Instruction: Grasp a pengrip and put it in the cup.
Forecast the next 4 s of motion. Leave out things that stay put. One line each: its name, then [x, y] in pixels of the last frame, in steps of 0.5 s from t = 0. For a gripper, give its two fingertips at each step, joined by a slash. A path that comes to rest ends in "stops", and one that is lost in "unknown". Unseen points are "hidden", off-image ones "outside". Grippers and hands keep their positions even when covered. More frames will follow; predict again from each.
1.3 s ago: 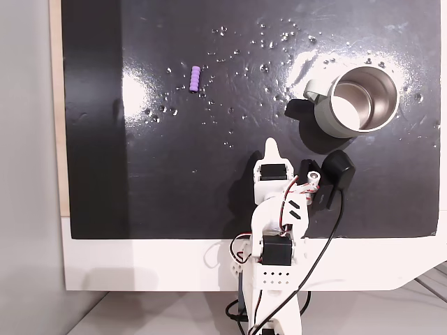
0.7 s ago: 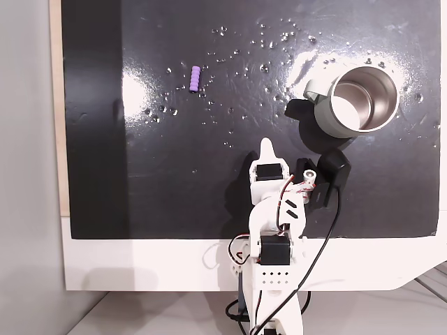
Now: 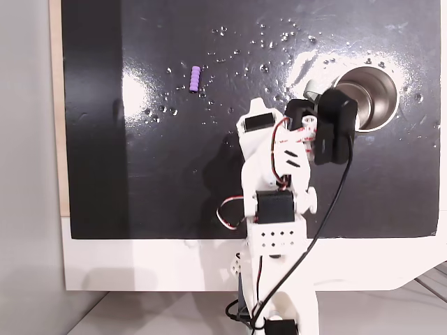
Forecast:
gripper: [257, 105]/[257, 105] [228, 82]/[226, 79] [209, 89]/[200, 75] [205, 87]/[194, 72] [213, 87]/[199, 75] [205, 85]/[191, 75] [203, 87]/[203, 86] [233, 43]/[233, 42] [353, 53]/[353, 53]

